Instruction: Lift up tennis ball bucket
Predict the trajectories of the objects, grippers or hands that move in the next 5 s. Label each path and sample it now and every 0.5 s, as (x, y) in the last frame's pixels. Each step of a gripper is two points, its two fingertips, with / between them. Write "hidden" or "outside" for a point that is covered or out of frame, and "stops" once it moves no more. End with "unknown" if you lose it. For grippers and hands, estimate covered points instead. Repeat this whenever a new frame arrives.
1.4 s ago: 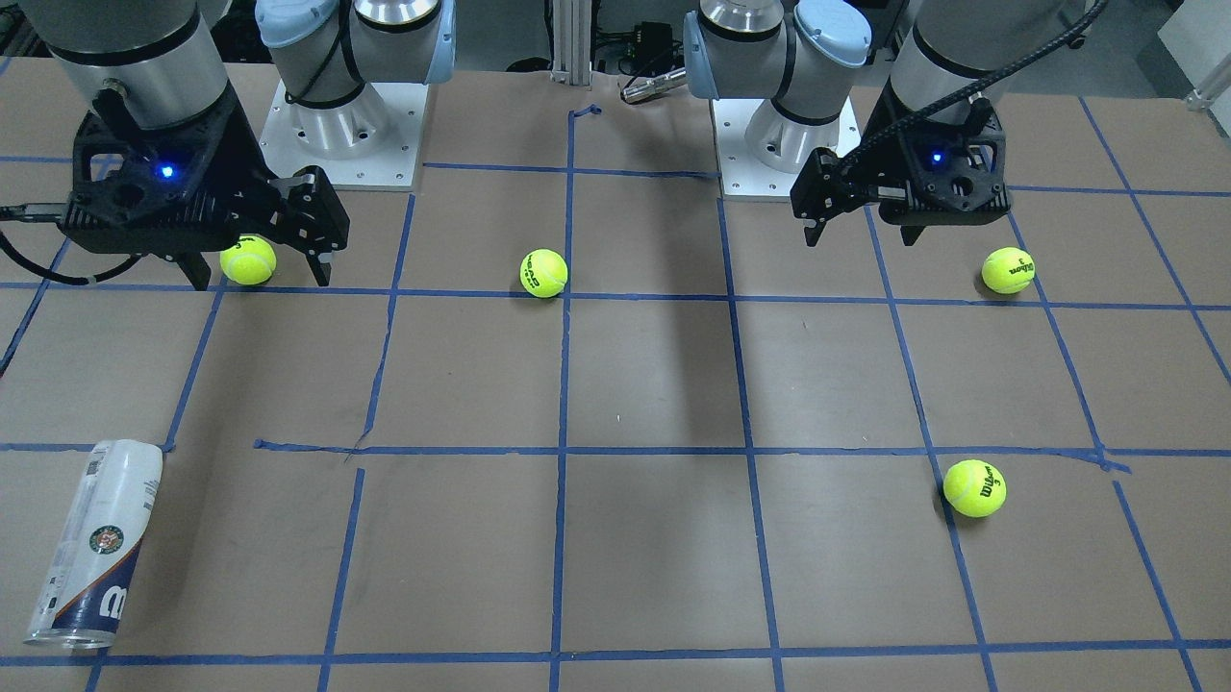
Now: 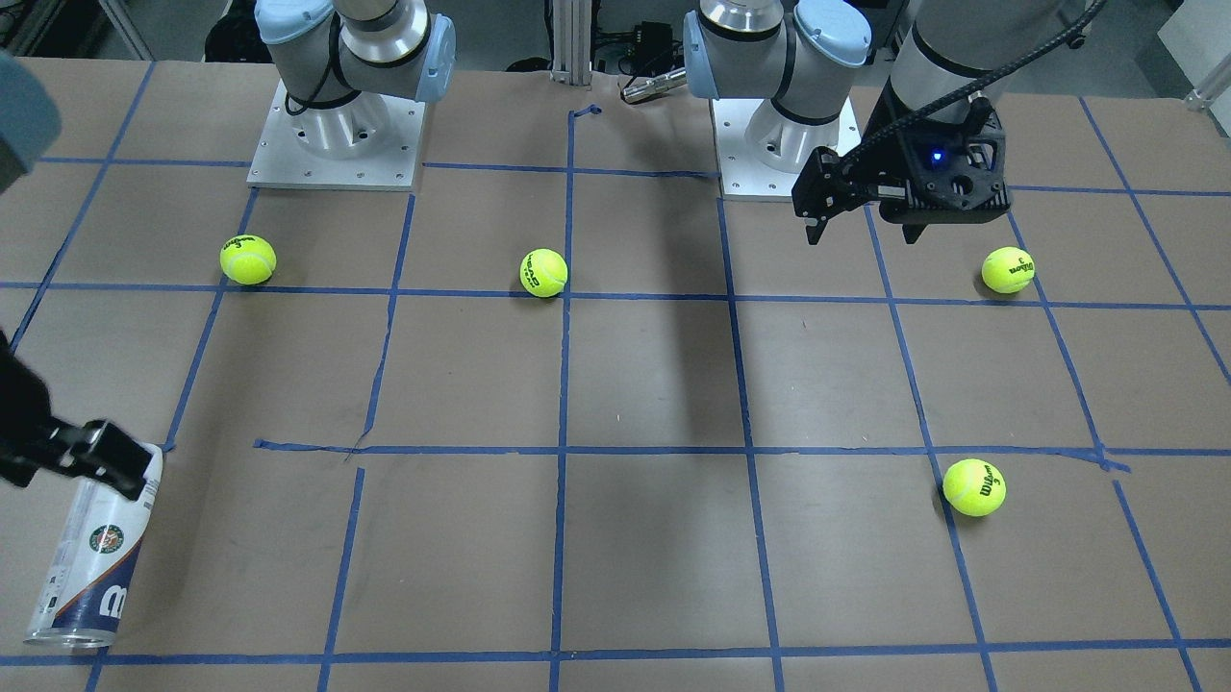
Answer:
clear tennis ball can: (96, 544) (96, 544) (96, 544) (96, 545) (96, 546) (105, 544) (247, 523) (430, 497) (495, 493) (538, 489) (567, 485)
robot's left gripper: (902, 239)/(814, 240) (903, 239)/(815, 240) (903, 239)/(815, 240) (903, 239)/(815, 241) (903, 239)/(815, 240) (903, 240)/(815, 241) (906, 240)/(818, 242) (914, 241)/(825, 243) (928, 244)/(839, 248) (964, 245)/(874, 250) (973, 245)/(882, 249)
robot's right gripper: (138, 486)/(37, 474) (30, 644)/outside (74, 642)/outside (115, 620)/(31, 635) (112, 624)/(40, 638) (110, 625)/(35, 642) (294, 574)/(219, 616) (523, 501)/(495, 563) (632, 438)/(639, 494) (640, 431)/(646, 486) (614, 435)/(597, 509)

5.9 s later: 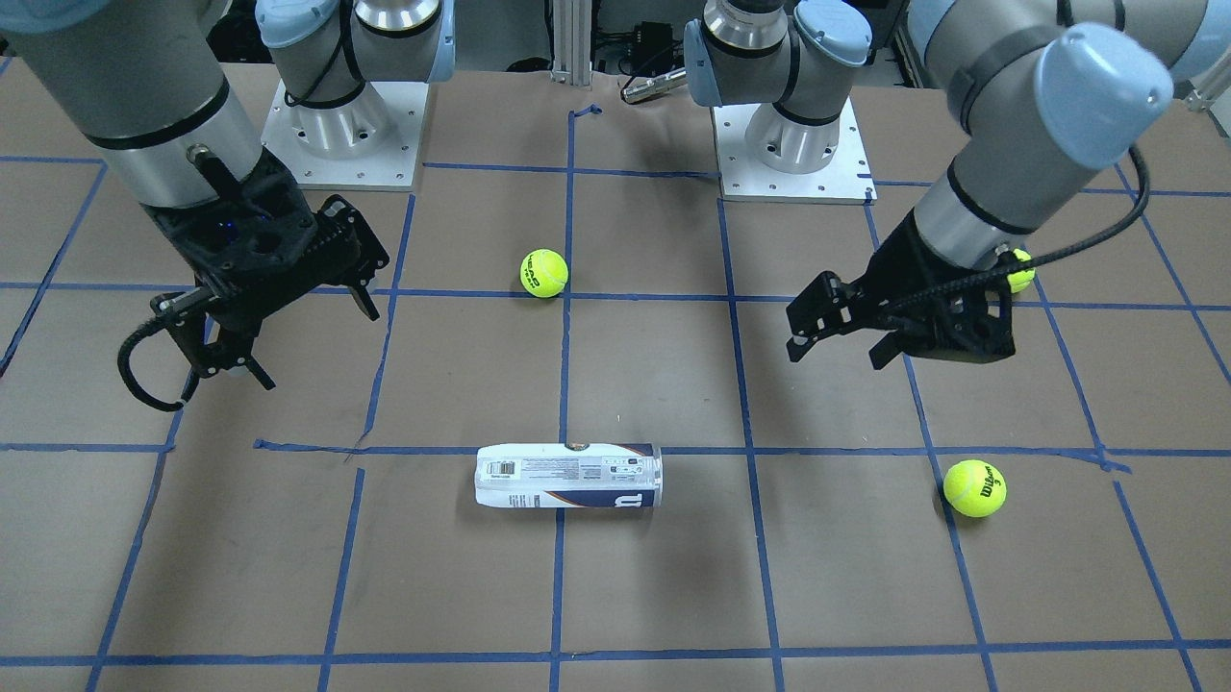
clear tennis ball can: (567, 477) (567, 477) (567, 477) (567, 478) (567, 479) (587, 491) (651, 527) (694, 545) (697, 532) (700, 519) (702, 515)
robot's left gripper: (868, 361)/(793, 354) (777, 435)/(717, 422) (717, 469)/(667, 456) (663, 472)/(614, 457) (641, 467)/(595, 454) (610, 474)/(600, 474) (649, 531)/(647, 532) (733, 558)/(729, 559) (701, 539)/(697, 539) (668, 516)/(665, 515) (684, 504)/(628, 494)
robot's right gripper: (371, 314)/(277, 376) (363, 277)/(263, 324) (330, 276)/(218, 286) (326, 270)/(216, 271) stops

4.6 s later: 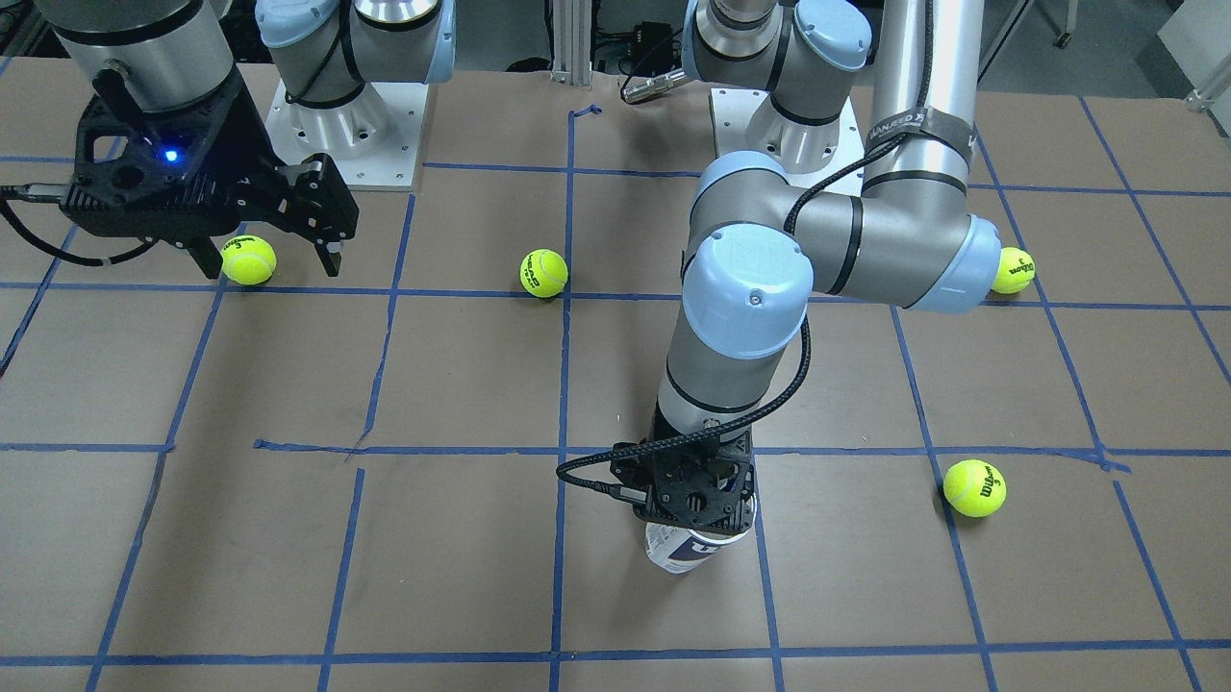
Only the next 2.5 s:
robot's left gripper: (667, 514)/(663, 514) (685, 500)/(624, 490) (738, 421)/(640, 407) (871, 312)/(769, 310) (951, 289)/(856, 294) (926, 284)/(835, 287)
robot's right gripper: (332, 268)/(224, 270) (331, 272)/(222, 275) (311, 274)/(198, 275) (311, 277)/(199, 278) stops

